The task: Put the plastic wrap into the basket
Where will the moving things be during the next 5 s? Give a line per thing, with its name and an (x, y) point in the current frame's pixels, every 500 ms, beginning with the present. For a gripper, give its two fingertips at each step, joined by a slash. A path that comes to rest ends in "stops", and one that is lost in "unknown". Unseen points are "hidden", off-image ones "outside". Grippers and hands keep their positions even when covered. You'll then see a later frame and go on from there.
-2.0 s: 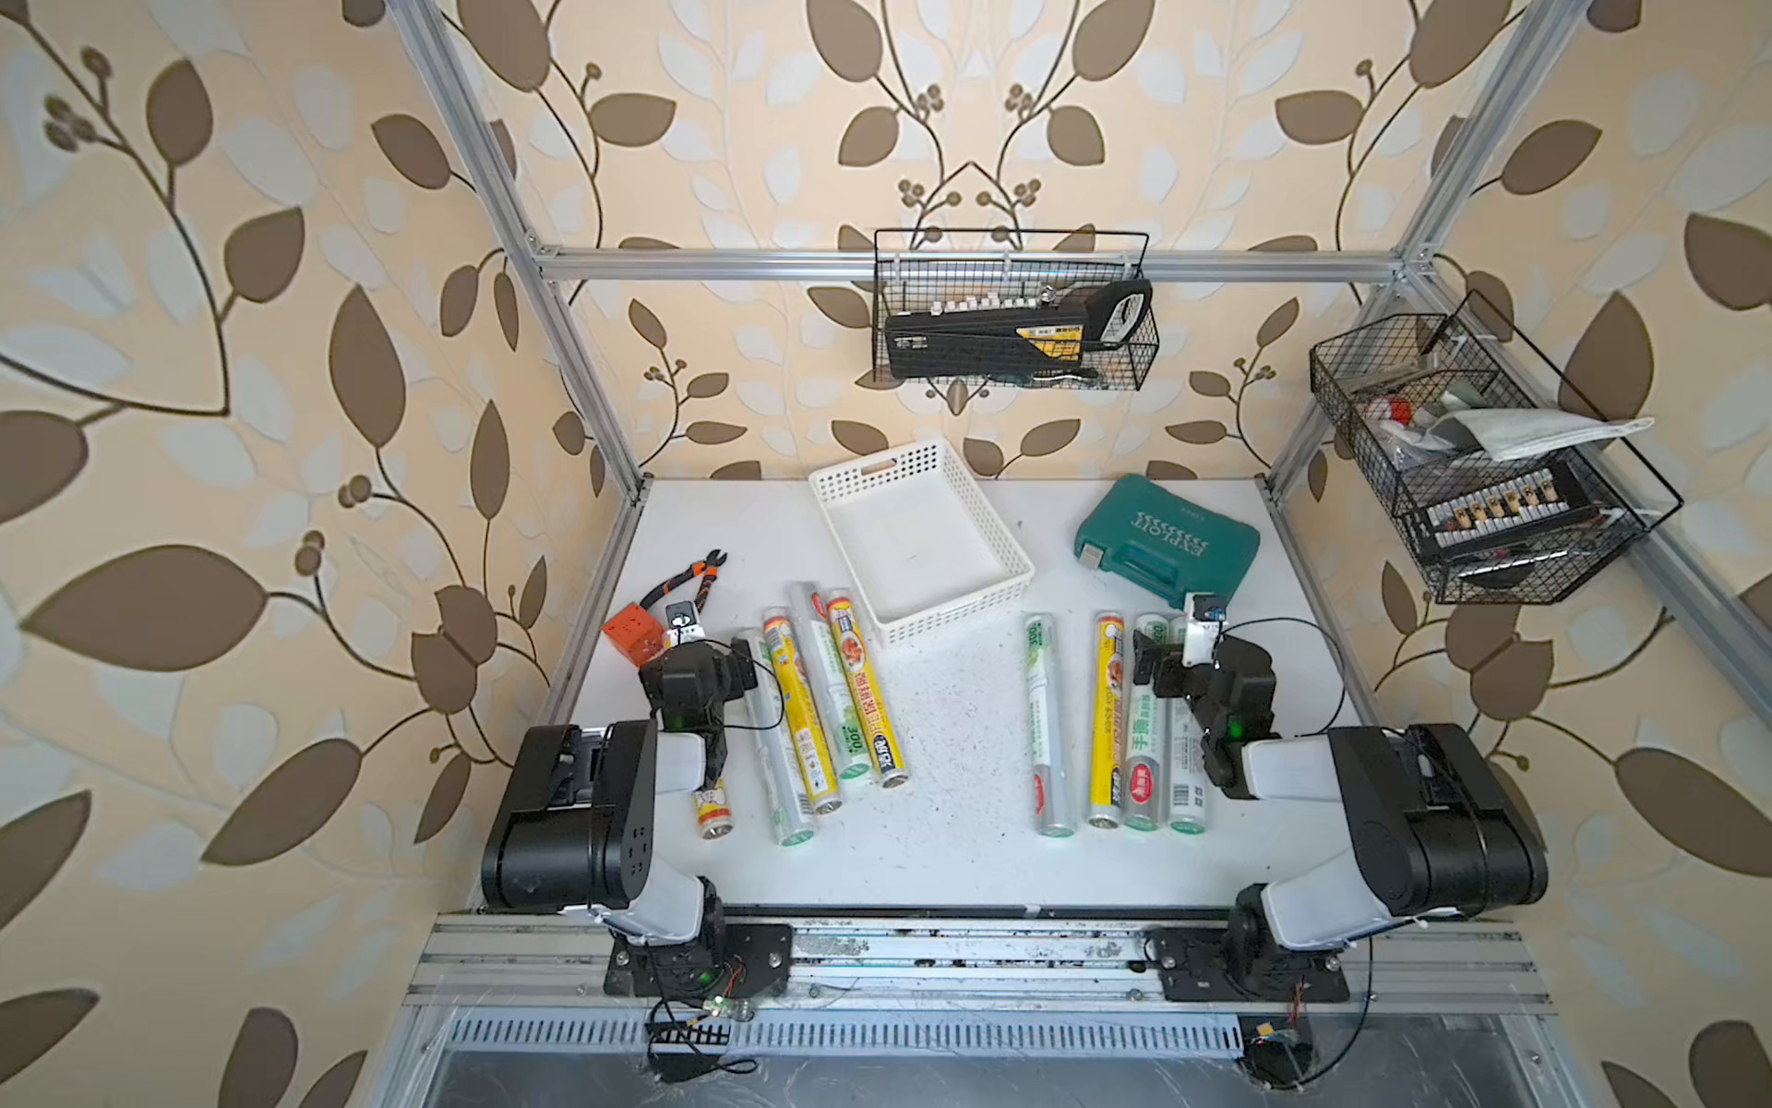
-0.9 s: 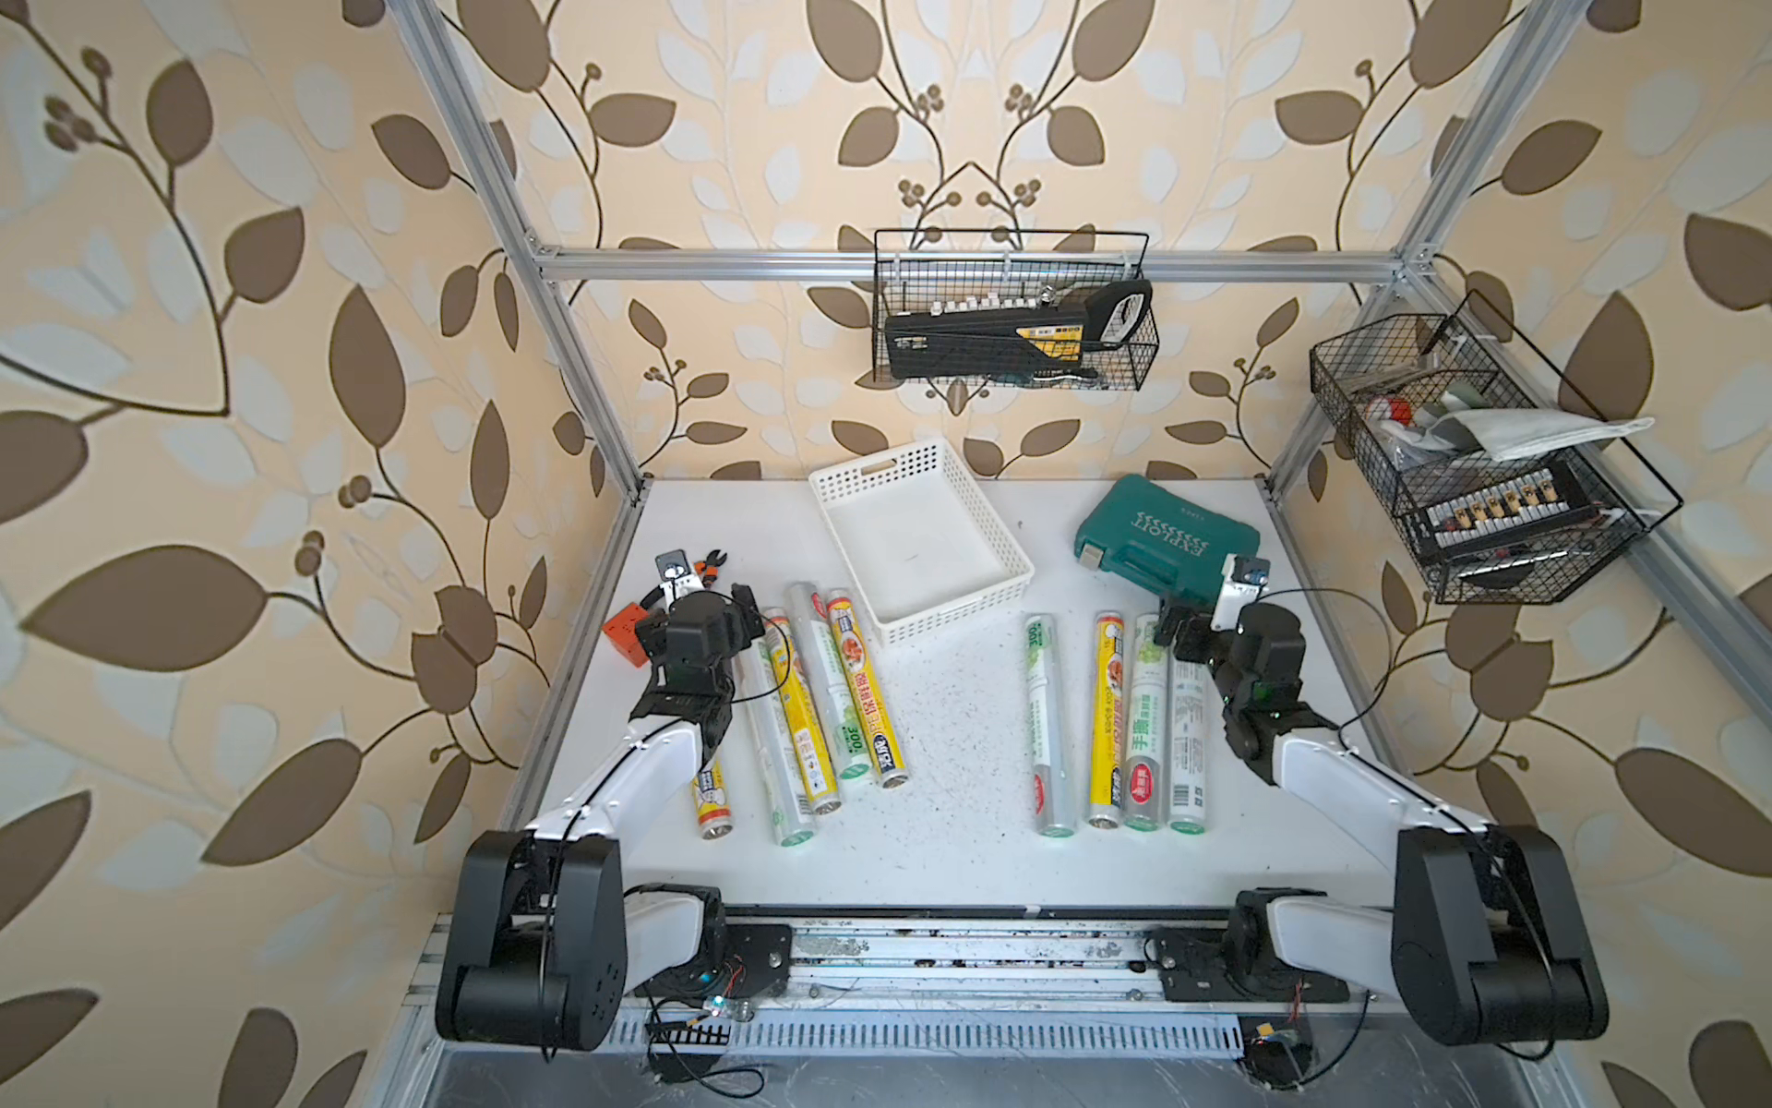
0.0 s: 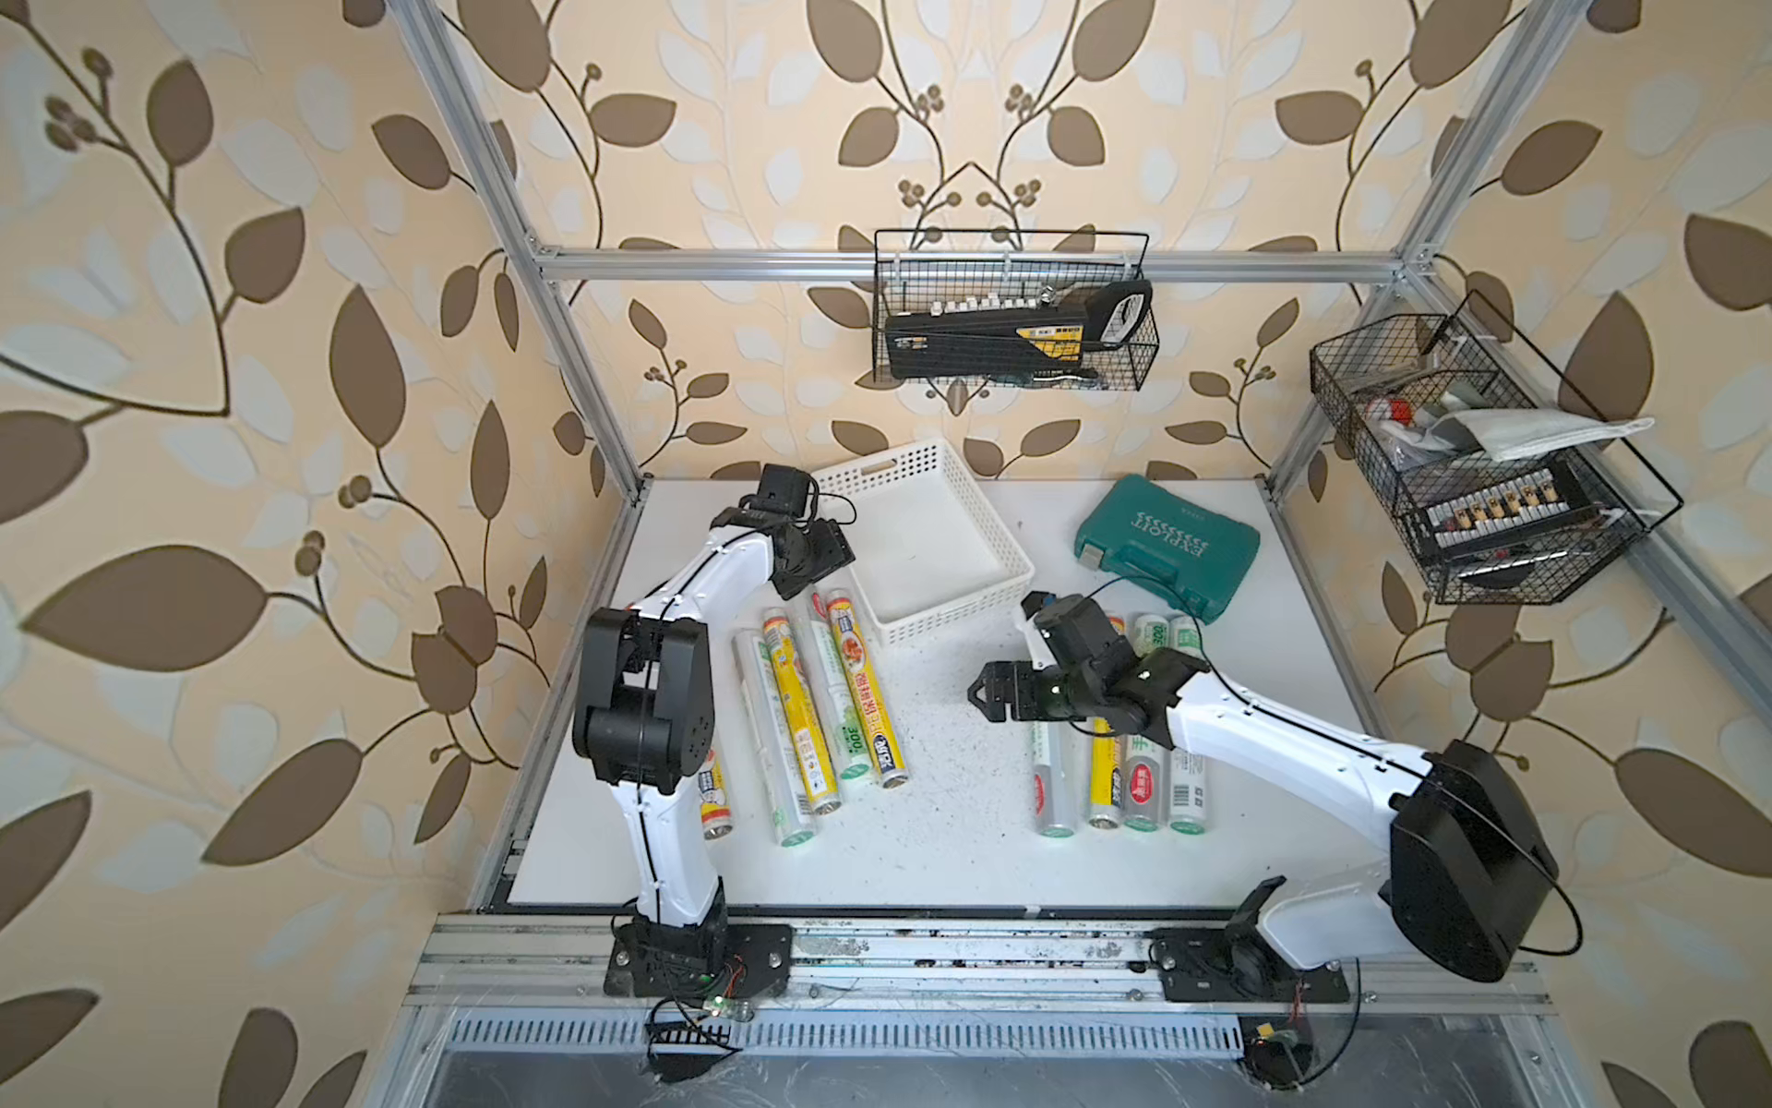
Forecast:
white plastic basket: (919, 543) (919, 543) (919, 543) (925, 546) (937, 573) (965, 612) (972, 648) (977, 656) (972, 670) stops
green wrap roll with red logo: (1047, 723) (1047, 723) (1058, 726) (1080, 729) stops
clear pale green wrap roll: (772, 734) (772, 734) (772, 734) (772, 734) (772, 734) (772, 734) (759, 740) (731, 748) stops
left gripper: (820, 565)/(847, 548) (831, 573)/(861, 557) (833, 573)/(856, 562) (845, 573)/(861, 565) (853, 596)/(869, 590) (873, 627)/(887, 624) (869, 668)/(883, 665) (872, 679)/(886, 676) (869, 690)/(883, 687) (858, 681)/(893, 676) (847, 670)/(889, 665)
right gripper: (972, 706)/(983, 679) (958, 723)/(969, 698) (983, 717)/(991, 692) (1016, 704)/(1027, 681) (1049, 693)/(1065, 667) (1082, 692)/(1098, 664) (1088, 695)/(1105, 668) (1083, 704)/(1110, 681) (1074, 712)/(1110, 695) (1074, 718)/(1112, 705) (1071, 720)/(1110, 713)

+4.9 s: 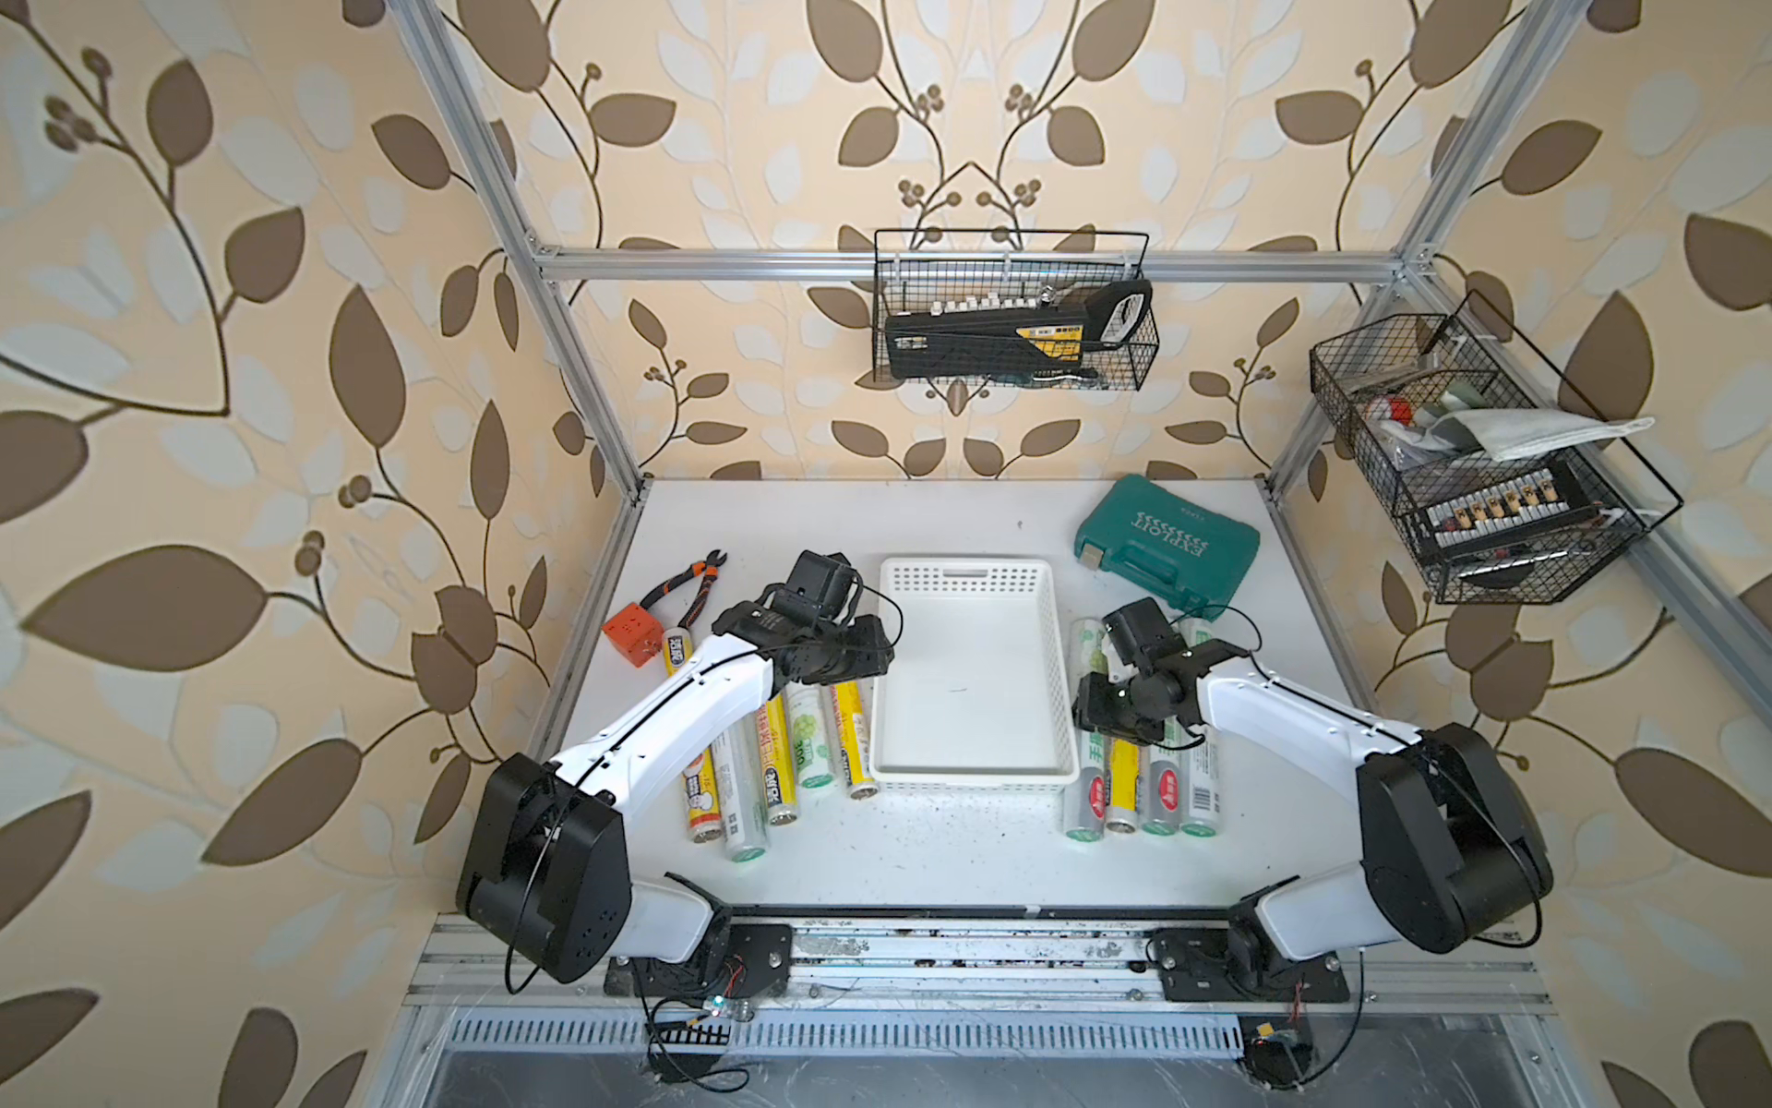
green wrap roll with red logo: (1088, 729) (1088, 729) (1097, 729) (1075, 709) (1053, 689) (1035, 673) (1031, 673) (1028, 673) (1039, 673) stops
left gripper: (847, 670)/(889, 665) (847, 670)/(889, 665) (845, 670)/(886, 665) (828, 667)/(871, 661) (811, 664)/(856, 657) (797, 663)/(844, 655) (793, 668)/(840, 659) (790, 672)/(837, 664) (791, 674)/(838, 666) stops
right gripper: (1072, 720)/(1110, 712) (1069, 720)/(1110, 717) (1077, 717)/(1113, 720) (1055, 698)/(1091, 700) (1033, 678)/(1070, 681) (1015, 662)/(1052, 665) (1012, 663)/(1048, 665) (1008, 665)/(1045, 665) (1016, 667)/(1057, 667) (1017, 672)/(1066, 672) (1019, 651)/(1069, 654)

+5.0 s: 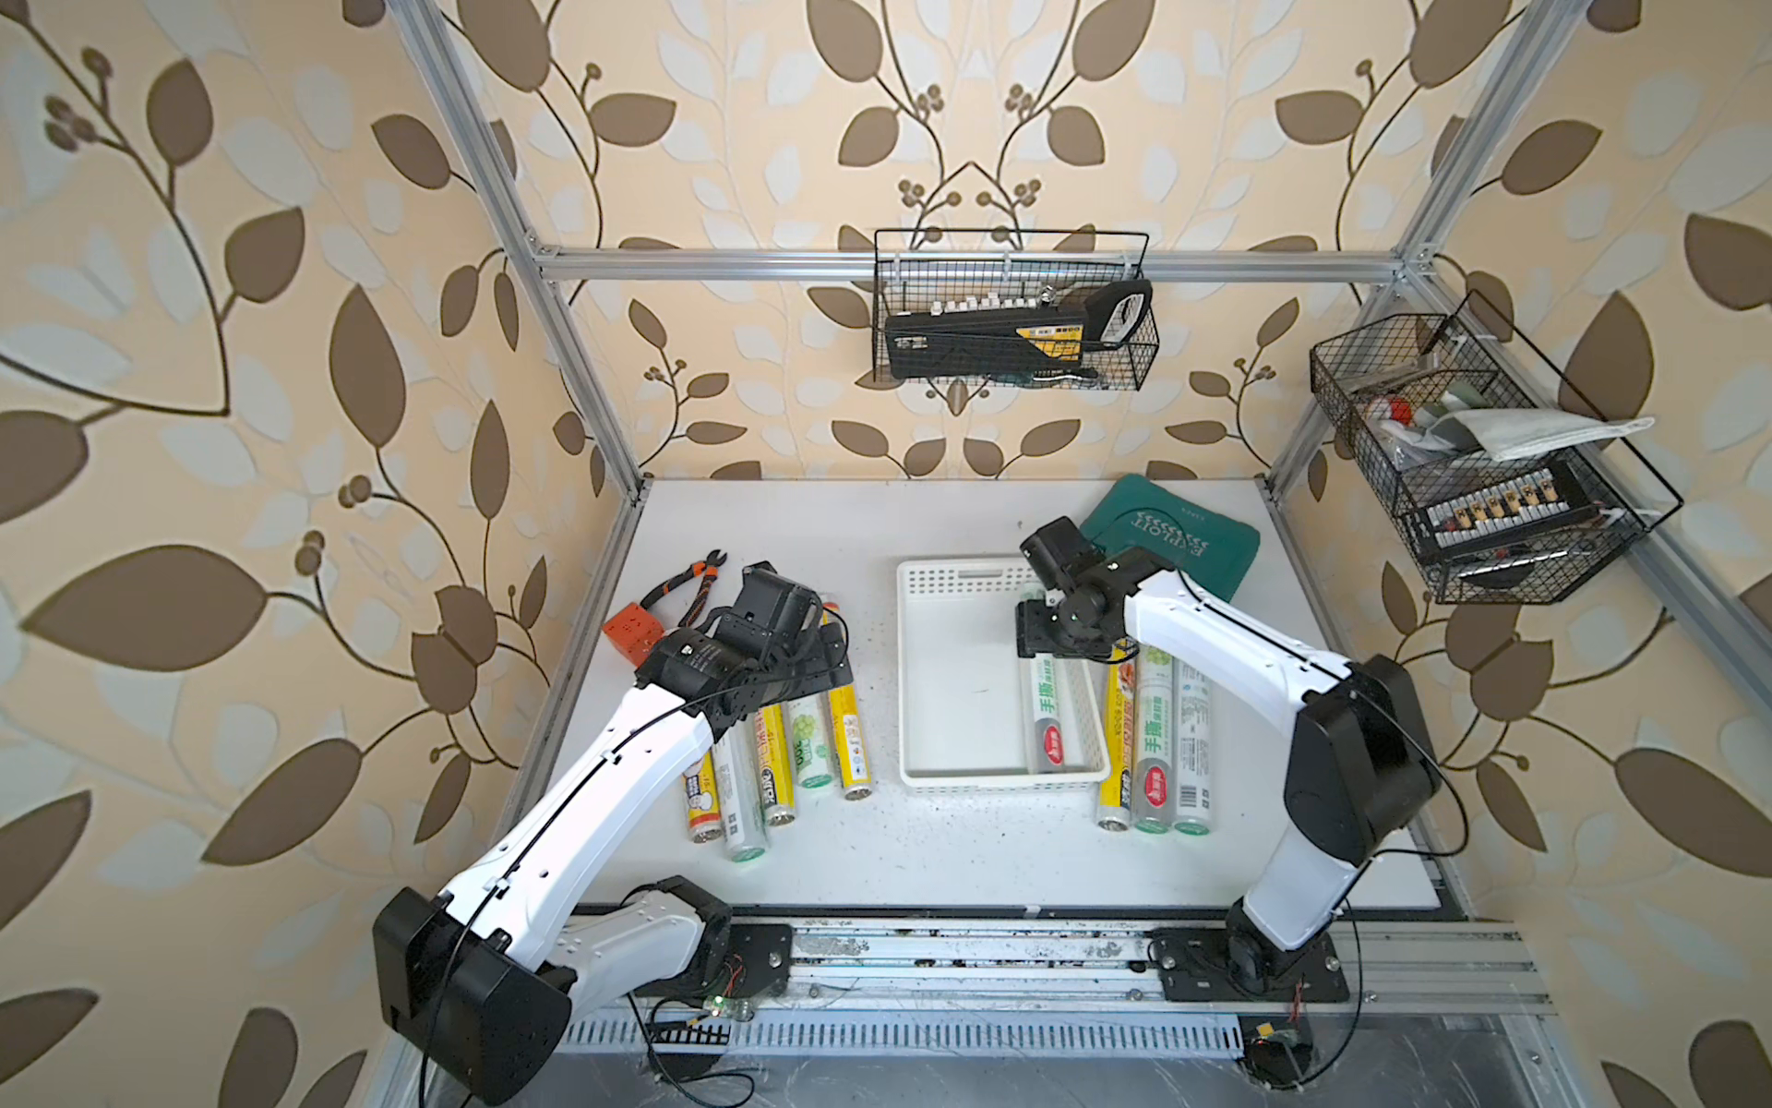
yellow wrap roll: (842, 695) (842, 695) (842, 695) (842, 695) (842, 695) (853, 693) (853, 692) (858, 664) (892, 629) (959, 649) (982, 664)
left gripper: (803, 679)/(850, 670) (817, 676)/(862, 668) (826, 680)/(871, 672) (828, 690)/(874, 682) (828, 701)/(875, 691) (837, 704)/(875, 695) (839, 706)/(872, 698) (844, 679)/(879, 673) (878, 650)/(914, 647) (943, 664)/(979, 661) (965, 675)/(1001, 670)
right gripper: (1019, 651)/(1069, 654) (1053, 674)/(1090, 658) (1065, 705)/(1096, 681) (1066, 714)/(1097, 689) (1066, 715)/(1097, 690) (1064, 715)/(1094, 690) (1063, 715)/(1094, 690) (1094, 711)/(1124, 688) (1113, 709)/(1143, 687) stops

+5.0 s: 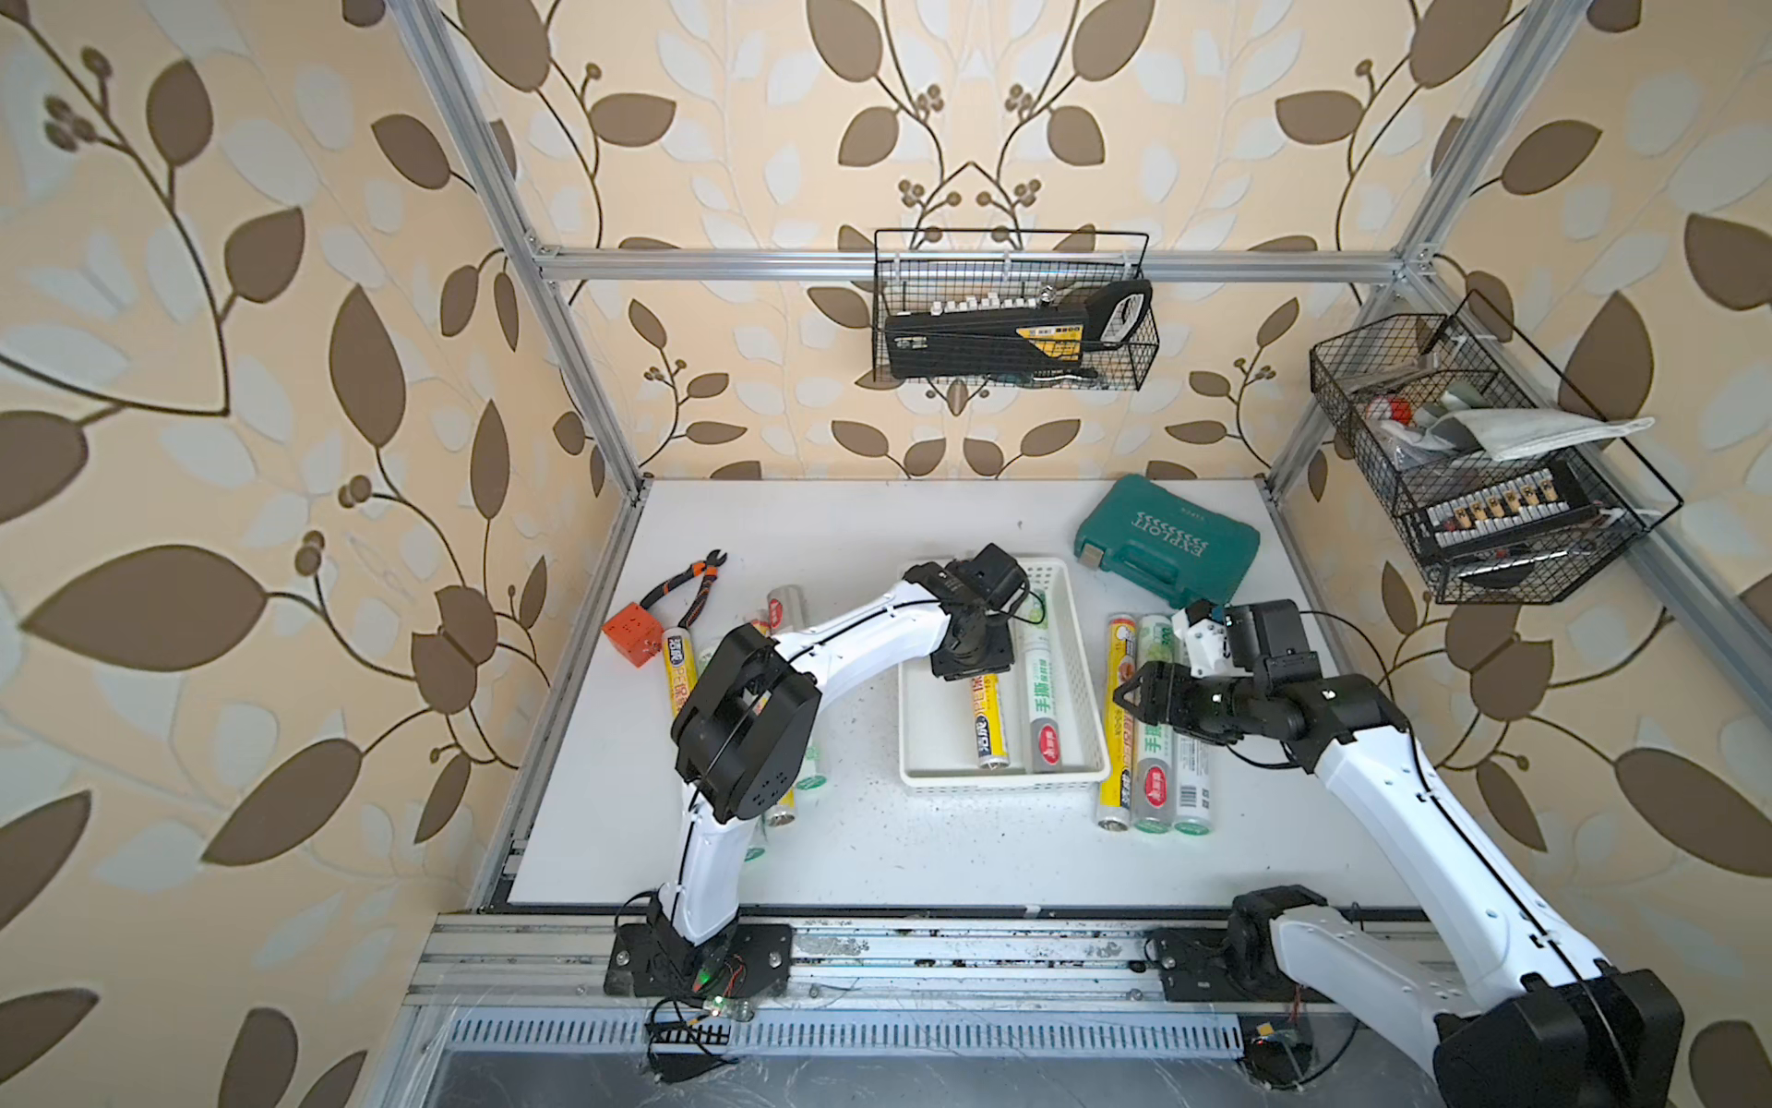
yellow wrap roll: (983, 665) (1002, 673) (1010, 681) stops
left gripper: (966, 676)/(1002, 670) (985, 680)/(1019, 674) (993, 689)/(1026, 683) (999, 692)/(1035, 687) (999, 690)/(1044, 681) (997, 687)/(1041, 679) (958, 680)/(1004, 674) (898, 685)/(943, 679) (846, 693)/(890, 685) (832, 697)/(876, 689) (831, 698)/(875, 690)
right gripper: (1113, 704)/(1143, 681) (1115, 704)/(1146, 681) (1116, 704)/(1146, 681) (1118, 704)/(1148, 681) (1121, 707)/(1149, 685) (1119, 709)/(1149, 689) (1110, 720)/(1145, 711) (1103, 717)/(1142, 717) stops

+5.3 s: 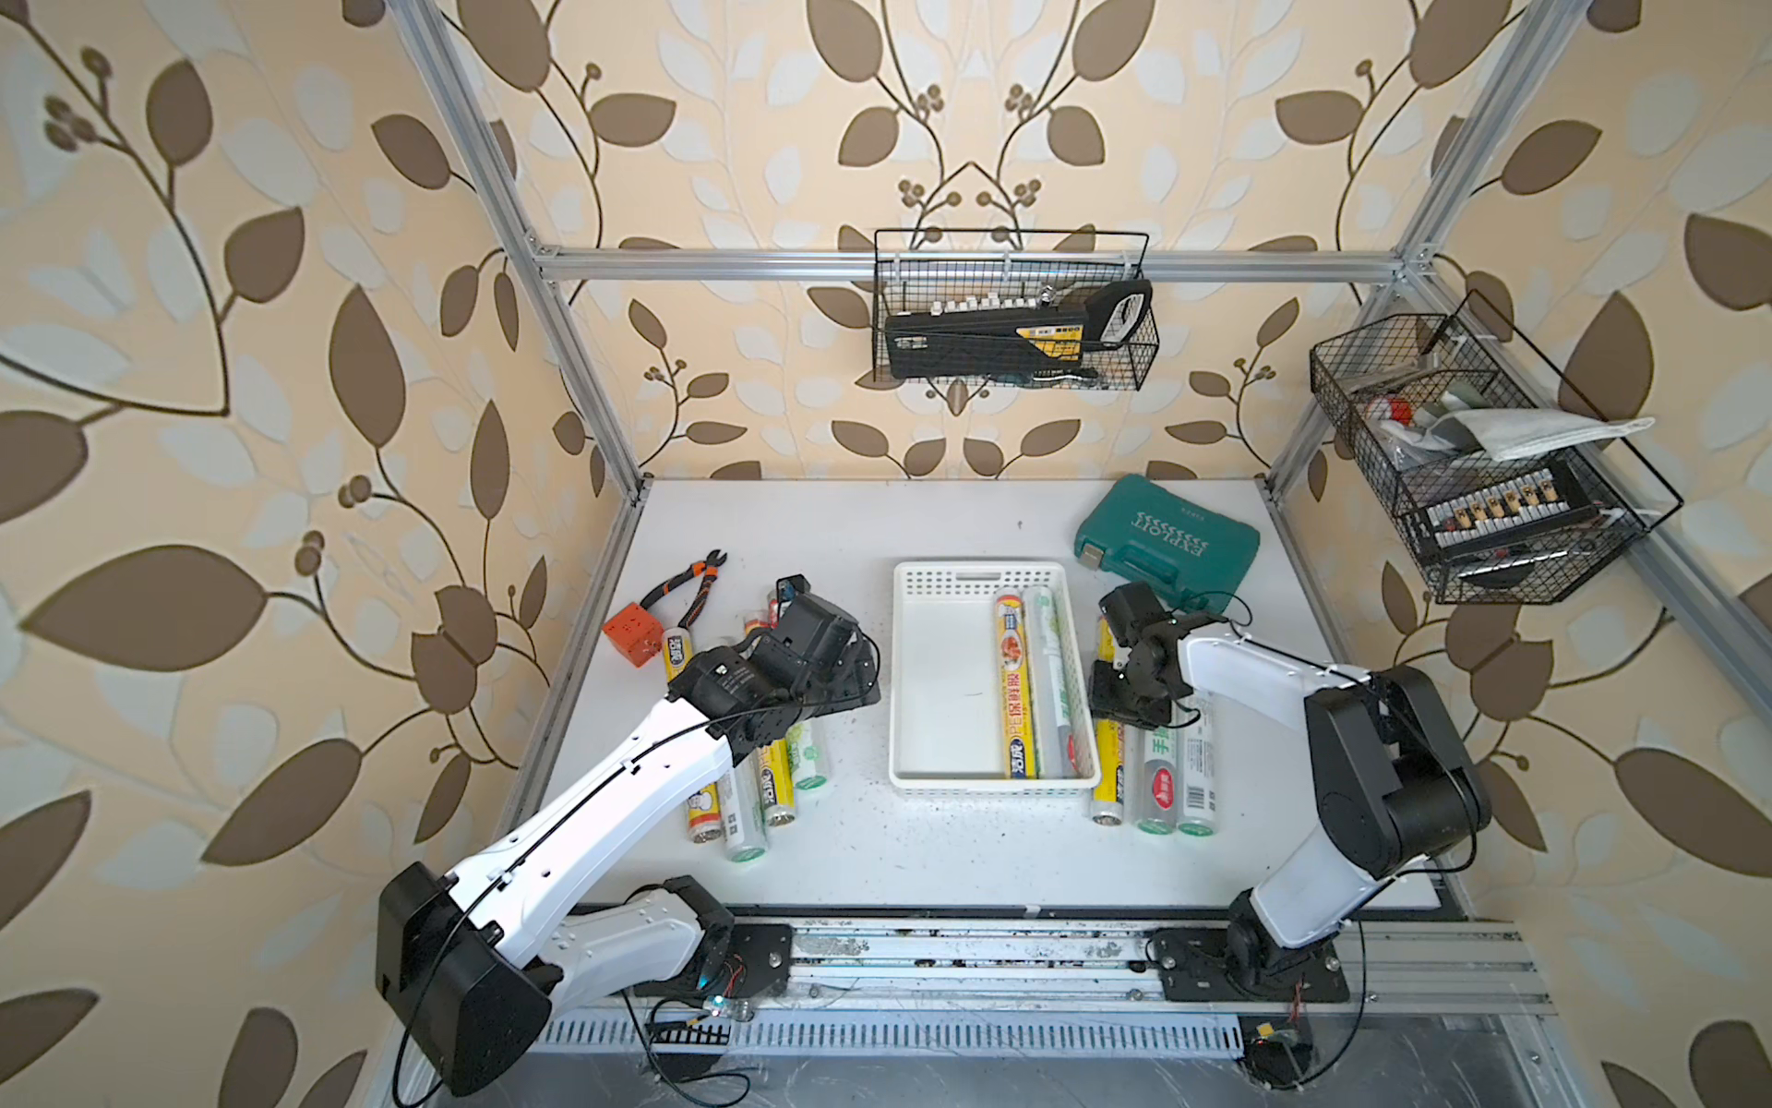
yellow wrap roll: (1107, 715) (1116, 701) (1097, 654) (1036, 655) (989, 658) (990, 666) (991, 674) stops
right gripper: (1091, 712)/(1127, 717) (1099, 698)/(1132, 704) (1080, 659)/(1116, 662) (1020, 658)/(1056, 660) (972, 658)/(1008, 661) (972, 667)/(1008, 669) (972, 676)/(1008, 677) (970, 682)/(1007, 682) stops

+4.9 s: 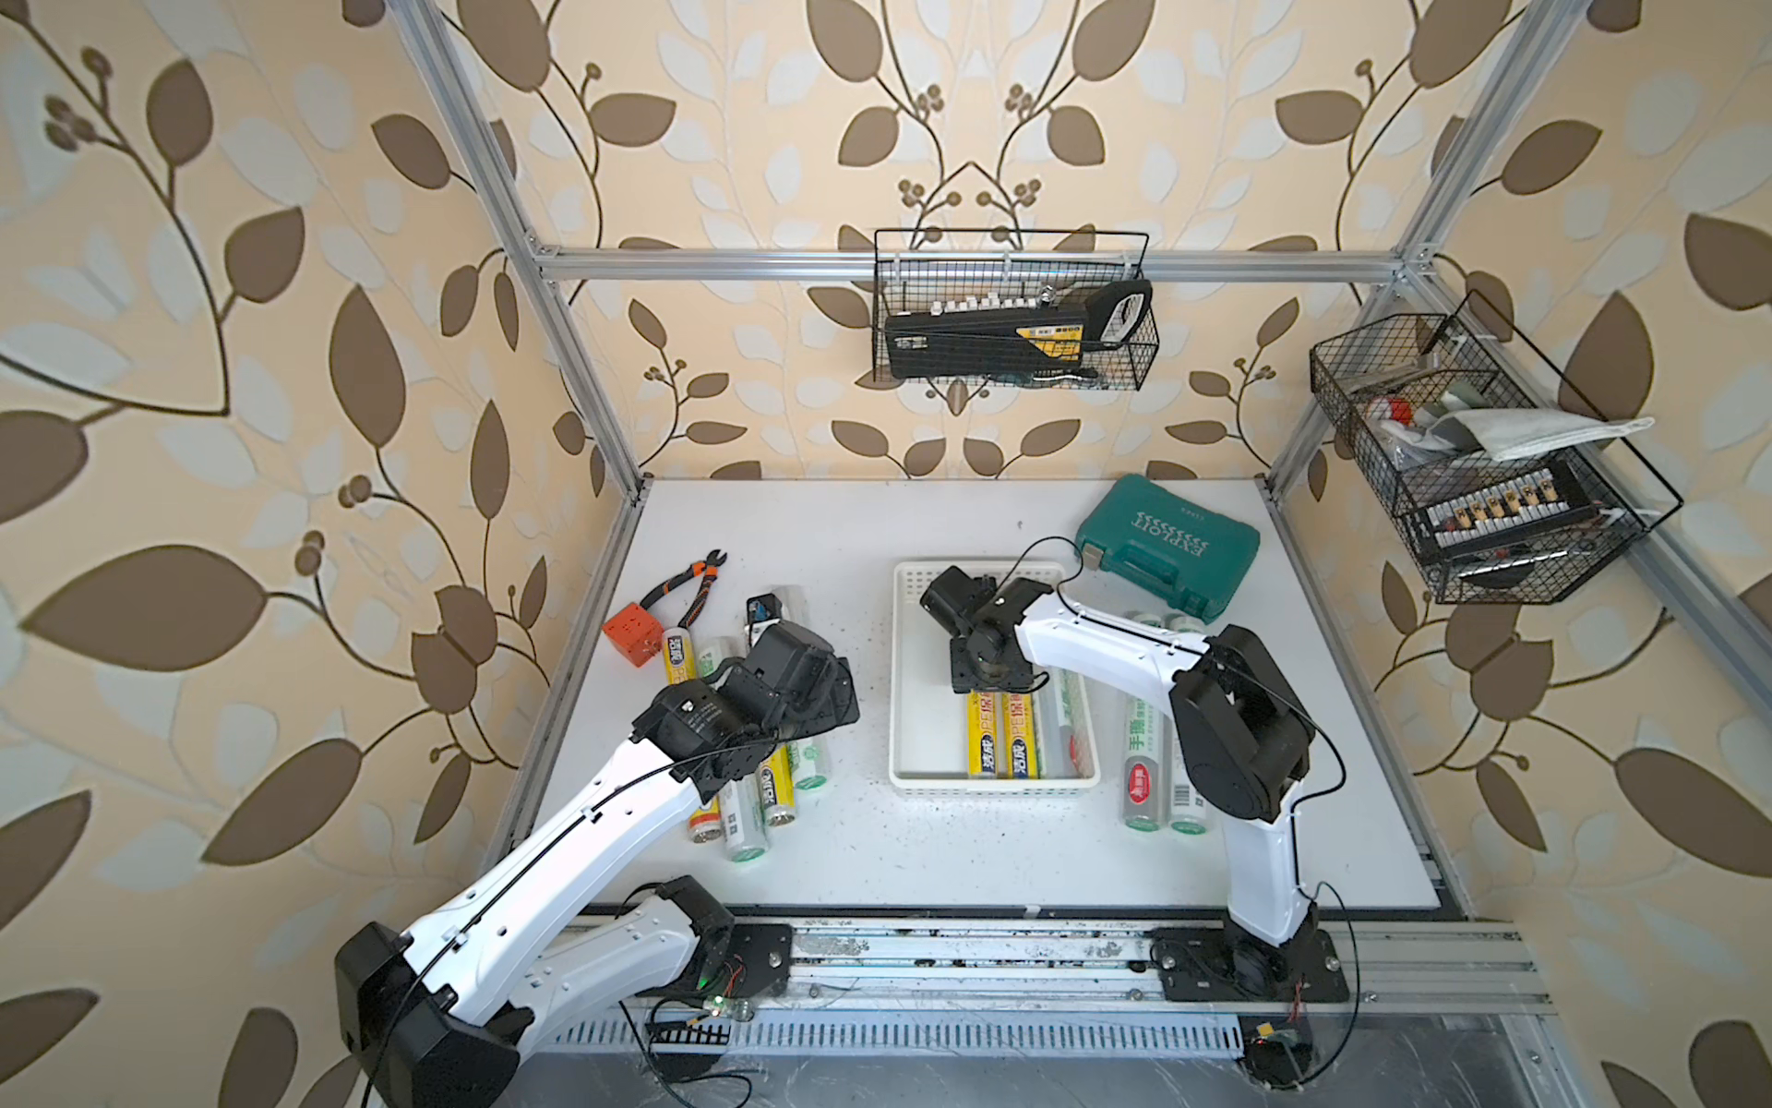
green printed wrap roll: (797, 684) (797, 684) (797, 684) (797, 684) (797, 684) (800, 684) (810, 682) (823, 679) (831, 670) (850, 642) (916, 615)
left gripper: (808, 715)/(856, 706) (815, 707)/(862, 699) (807, 695)/(854, 685) (796, 693)/(844, 682) (788, 700)/(837, 689) (784, 705)/(836, 692) (795, 703)/(842, 690) (808, 699)/(849, 688) (817, 690)/(851, 683) (836, 665)/(869, 660) (900, 643)/(936, 643)
right gripper: (958, 687)/(1008, 687) (971, 684)/(1018, 684) (1008, 690)/(1049, 685) (1043, 697)/(1079, 685) (1069, 700)/(1100, 682) (1083, 692)/(1114, 670) (1093, 690)/(1124, 668) (1103, 690)/(1133, 668) (1106, 691)/(1137, 669) (1114, 696)/(1145, 674) (1118, 698)/(1149, 679)

